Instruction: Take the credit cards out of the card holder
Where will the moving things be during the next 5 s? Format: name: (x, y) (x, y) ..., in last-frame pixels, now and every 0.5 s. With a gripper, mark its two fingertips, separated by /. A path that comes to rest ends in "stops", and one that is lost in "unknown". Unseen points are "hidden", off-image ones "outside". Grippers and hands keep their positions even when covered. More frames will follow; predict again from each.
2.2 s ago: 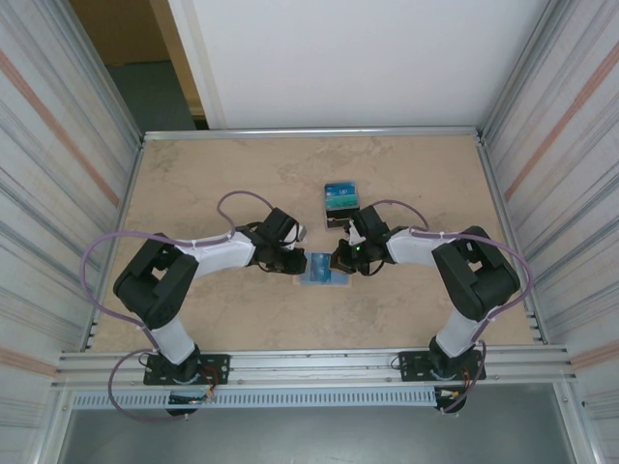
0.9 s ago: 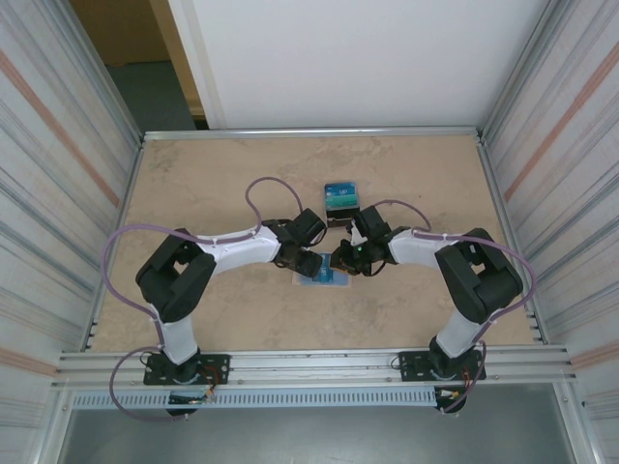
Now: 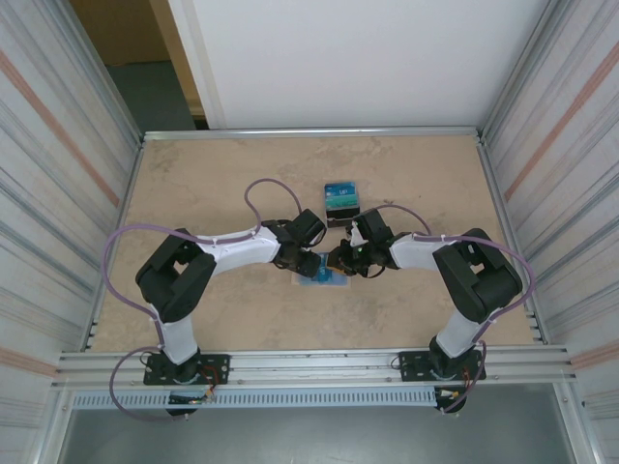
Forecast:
blue credit card: (322, 268) (322, 268) (323, 262) (325, 257) (326, 251) (326, 253) (325, 255) (323, 244) (320, 230) (318, 219) (321, 217)
robot's left gripper: (297, 262)/(312, 268) (298, 262)/(312, 268) (298, 262)/(312, 268) (292, 254)/(310, 261) (281, 225)/(299, 231) (303, 227)/(311, 242) (317, 239)/(319, 252) (321, 252)/(321, 252) (311, 242)/(311, 242) (306, 217)/(307, 217) (308, 213)/(308, 214)
robot's right gripper: (327, 264)/(330, 266) (324, 262)/(328, 265) (330, 262)/(331, 262) (339, 260)/(340, 260) (329, 247)/(329, 247) (327, 245)/(327, 245) (326, 249)/(327, 249) (328, 254)/(330, 251) (333, 241)/(343, 232) (323, 230)/(331, 223) (325, 222)/(325, 222)

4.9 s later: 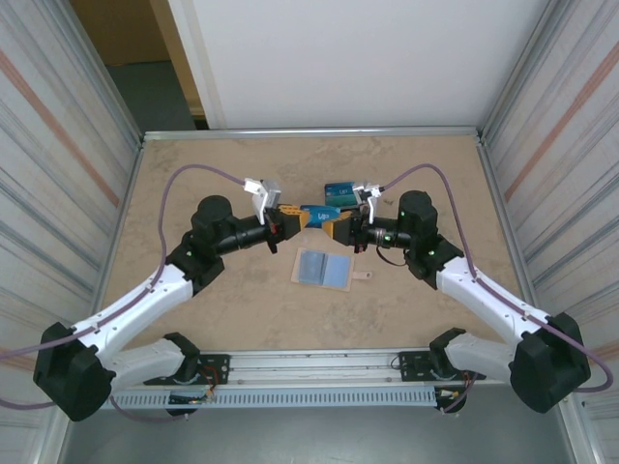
blue credit card: (320, 217) (323, 220) (327, 224) (330, 227) (335, 215) (340, 189) (343, 183) (341, 185) (341, 189) (334, 189) (330, 191)
robot's left gripper: (308, 214)/(308, 214) (305, 207)/(317, 223) (314, 201)/(320, 219) (325, 223)/(325, 228) (330, 218)/(330, 218) (339, 184)/(339, 185) (343, 182)/(343, 182) (340, 179)/(340, 180) (340, 186)/(340, 187) (331, 192)/(331, 192) (326, 193)/(326, 197)
robot's right gripper: (324, 222)/(325, 221) (329, 228)/(329, 228) (332, 236)/(332, 236) (335, 237)/(335, 237) (340, 233)/(352, 222) (366, 212)/(398, 207) (378, 211)/(412, 211) (378, 210)/(412, 211) (377, 210)/(410, 211) (381, 206)/(414, 210) (384, 204)/(417, 210)

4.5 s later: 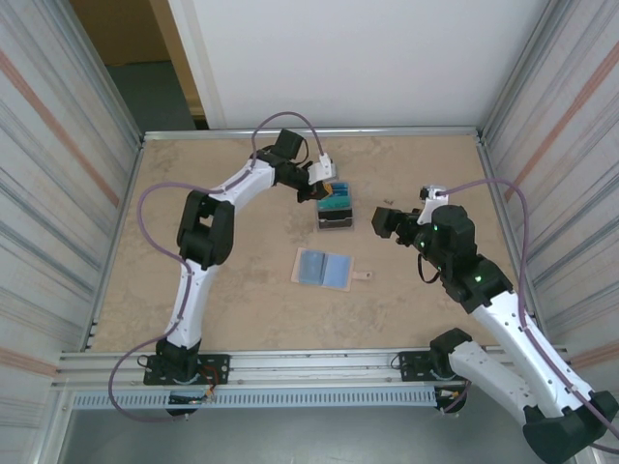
robot's left gripper: (331, 192)/(332, 192) (326, 193)/(326, 197) (328, 179)/(328, 187) (307, 165)/(315, 188) (241, 179)/(273, 196) (213, 209)/(249, 211) (214, 215)/(248, 215) (218, 216)/(252, 217) (219, 214)/(253, 216) (221, 214)/(255, 217) (240, 218)/(274, 228)
robot's right gripper: (381, 206)/(414, 210) (384, 204)/(417, 210) (379, 211)/(413, 217) (366, 222)/(396, 225) (326, 246)/(347, 245) (302, 262)/(321, 259) (299, 270)/(317, 266) (304, 273)/(313, 270) (309, 281)/(318, 278) (318, 274)/(330, 271) (341, 265)/(352, 264)

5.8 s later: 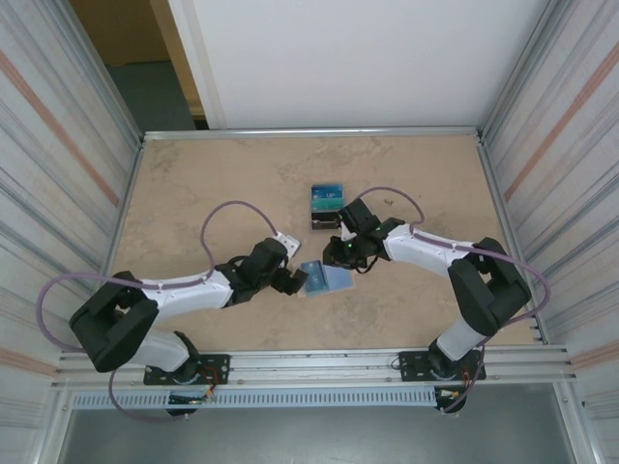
robot's left gripper: (274, 253)/(301, 271) (275, 258)/(302, 277) (274, 256)/(301, 275) (273, 255)/(300, 274) (272, 254)/(299, 274) (272, 254)/(298, 274) (271, 253)/(297, 274) (273, 253)/(299, 274) (275, 250)/(301, 271) (285, 242)/(311, 264) (285, 245)/(309, 267)
robot's right gripper: (326, 260)/(331, 261) (322, 273)/(326, 273) (321, 272)/(324, 273) (320, 273)/(322, 273) (319, 271)/(321, 272) (318, 270)/(320, 272) (319, 271)/(320, 271) (326, 272)/(326, 272) (330, 271)/(330, 271) stops

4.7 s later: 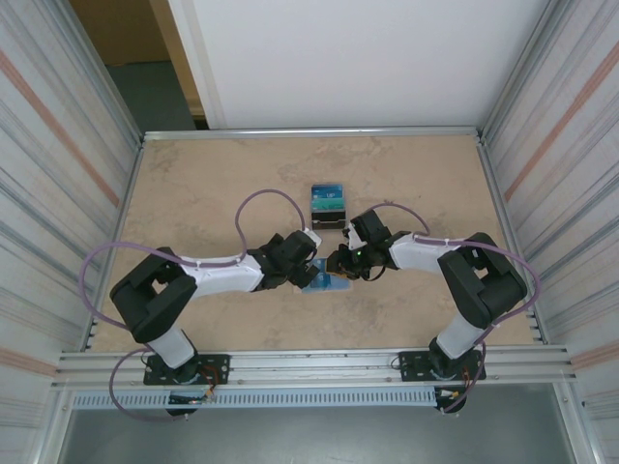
blue credit card: (320, 274) (320, 274) (320, 274) (320, 273) (326, 270) (332, 259) (325, 252) (325, 255) (321, 254) (314, 240) (311, 223)
robot's left gripper: (285, 244)/(310, 266) (285, 245)/(309, 267) (284, 246)/(309, 268) (284, 246)/(309, 268) (283, 246)/(308, 268) (277, 230)/(306, 251) (288, 219)/(307, 244) (312, 238)/(316, 254) (319, 255)/(319, 256) (305, 238)/(306, 239) (304, 224)/(305, 224)
robot's right gripper: (327, 269)/(333, 271) (326, 270)/(330, 272) (325, 270)/(327, 271) (324, 269)/(324, 269) (332, 265)/(332, 265) (336, 254)/(337, 254) (330, 247)/(330, 247) (326, 249)/(326, 249) (325, 251)/(330, 245) (326, 243)/(343, 228) (325, 224)/(332, 218)

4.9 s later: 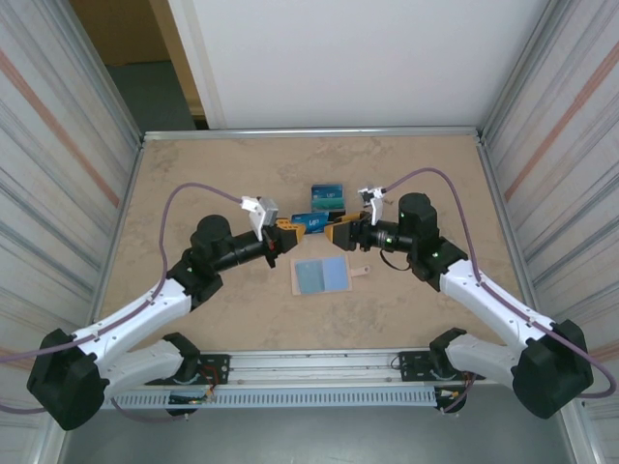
blue credit card: (310, 223) (314, 220) (310, 222) (312, 232) (315, 235) (316, 226) (318, 198) (326, 189) stops
robot's left gripper: (304, 226)/(304, 227) (307, 223)/(308, 223) (300, 216)/(307, 229) (294, 200)/(303, 227) (315, 227)/(316, 241) (315, 229)/(315, 230) (308, 194)/(308, 195) (328, 182)/(329, 183) (332, 187)/(332, 188) (328, 189)/(328, 189) (328, 190)/(328, 192)
robot's right gripper: (326, 227)/(336, 220) (316, 228)/(317, 226) (312, 231)/(312, 231) (317, 240)/(317, 240) (318, 244)/(318, 244) (319, 249)/(328, 232) (347, 233)/(368, 211) (364, 218)/(395, 208) (370, 218)/(403, 211) stops

